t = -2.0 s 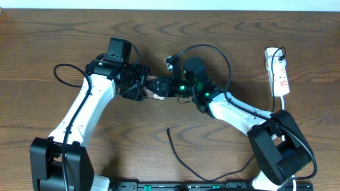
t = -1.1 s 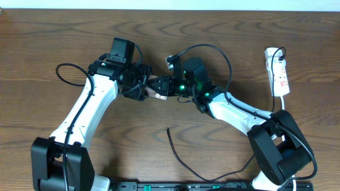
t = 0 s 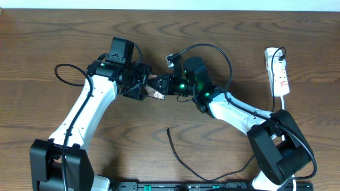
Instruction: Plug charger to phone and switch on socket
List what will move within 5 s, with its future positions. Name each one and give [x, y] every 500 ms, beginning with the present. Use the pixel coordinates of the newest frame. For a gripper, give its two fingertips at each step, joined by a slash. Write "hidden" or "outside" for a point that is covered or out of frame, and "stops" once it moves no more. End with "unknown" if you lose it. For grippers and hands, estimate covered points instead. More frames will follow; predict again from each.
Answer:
Galaxy smartphone: [149, 85] [149, 85] [149, 85] [149, 86] [150, 86] [164, 78] [177, 58] [172, 42] [156, 41] [151, 43] [147, 45]
robot's left gripper: [146, 93]/[151, 74] [146, 93]/[151, 74] [146, 93]/[151, 74] [147, 96]/[153, 73] [147, 97]/[155, 74] [155, 87]/[166, 66] [155, 65]/[165, 47] [148, 46]/[156, 29] [140, 38]/[144, 17] [139, 34]/[141, 19] [139, 33]/[141, 24]
robot's right gripper: [148, 83]/[149, 83] [149, 83]/[149, 83] [149, 83]/[149, 83] [148, 84]/[148, 84] [149, 85]/[149, 85] [166, 76]/[166, 76] [185, 53]/[185, 53] [174, 42]/[174, 42] [161, 42]/[161, 42] [153, 43]/[153, 43] [151, 44]/[151, 45]

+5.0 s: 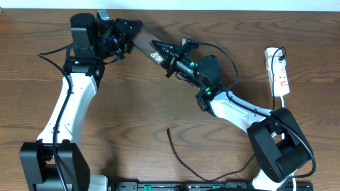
Galaxy smartphone: [147, 45] [145, 46] [145, 46] [145, 45] [145, 45] [146, 46] [131, 45] [100, 46] [86, 53] stops
robot's left gripper: [139, 33]/[141, 24] [139, 33]/[141, 26] [140, 32]/[141, 27] [140, 31]/[141, 29] [140, 30]/[141, 29] [140, 31]/[140, 30] [126, 28]/[126, 28] [87, 31]/[87, 30] [82, 35]/[82, 34] stops
robot's right gripper: [151, 44]/[151, 45] [149, 47]/[149, 47] [149, 47]/[149, 47] [149, 46]/[149, 47] [149, 46]/[149, 47] [151, 36]/[145, 59] [151, 38]/[145, 60] [160, 40]/[159, 60] [164, 64]/[176, 81] [171, 84]/[194, 90] [156, 120]/[180, 118]

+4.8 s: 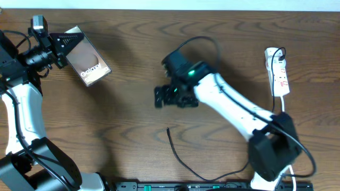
robot's right gripper: [156, 107]/[181, 107] [157, 126]/[182, 124] [155, 135]/[180, 132] [158, 138]/[182, 136] [162, 138]/[178, 136] [165, 138]/[175, 137] [165, 137]/[174, 136] [166, 138]/[175, 137] [166, 137]/[175, 137] stops

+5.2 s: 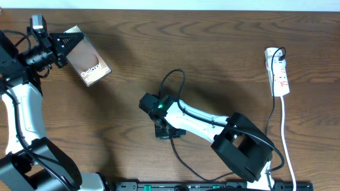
Galaxy smartphone: [86, 56] [86, 56] [86, 56] [86, 56] [87, 56] [90, 56] [93, 56] [100, 56] [102, 55] [107, 53] [108, 52]
black charger cable: [249, 162] [249, 162] [249, 162] [249, 161] [247, 158] [238, 148] [229, 139] [222, 133] [219, 129] stops
robot's left gripper: [83, 36]/[83, 35] [83, 36]/[83, 35] [83, 36]/[83, 35] [83, 36]/[83, 35] [83, 36]/[83, 35] [83, 36]/[83, 35] [96, 36]/[96, 36] [101, 36]/[101, 36] [102, 35]/[102, 35] [110, 33]/[110, 33] [109, 32]/[110, 32]
robot's right gripper: [169, 136]/[173, 136] [170, 136]/[172, 136] [171, 135]/[171, 135] [171, 135]/[171, 135] [168, 120]/[168, 120] [151, 105]/[151, 105] [141, 105]/[141, 105] [131, 98]/[131, 98] [129, 95]/[129, 95] [126, 91]/[126, 91] [126, 90]/[126, 90]

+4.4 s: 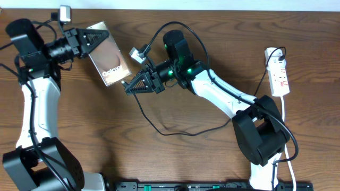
Galaxy smartphone: [107, 54] [108, 53] [108, 52] [109, 51] [109, 50] [108, 49] [108, 48] [108, 47] [110, 48] [105, 47] [93, 46]
black charger cable: [218, 128] [217, 127] [217, 127] [217, 127] [217, 127] [217, 126] [217, 126] [216, 124] [212, 120] stops
robot's left gripper: [108, 33]/[108, 33] [109, 32]/[110, 32] [109, 31]/[109, 31] [109, 31]/[109, 30] [108, 30]/[108, 30] [110, 29]/[110, 29] [111, 28]/[111, 28] [109, 27]/[110, 27] [111, 27]/[112, 27] [100, 26]/[101, 26] [91, 27]/[92, 26]
robot's right gripper: [126, 91]/[126, 91] [126, 90]/[126, 90] [126, 89]/[126, 89] [126, 88]/[126, 88] [127, 86]/[127, 86] [125, 85]/[125, 85] [125, 85]/[125, 85] [122, 85]/[122, 85] [117, 86]/[117, 86] [121, 82]/[121, 82] [121, 78]/[121, 78]

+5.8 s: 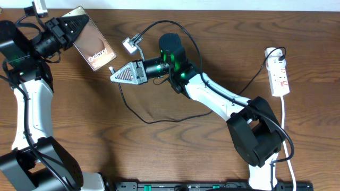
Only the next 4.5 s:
robot's left gripper: [87, 17]/[87, 17] [90, 17]/[90, 17] stops

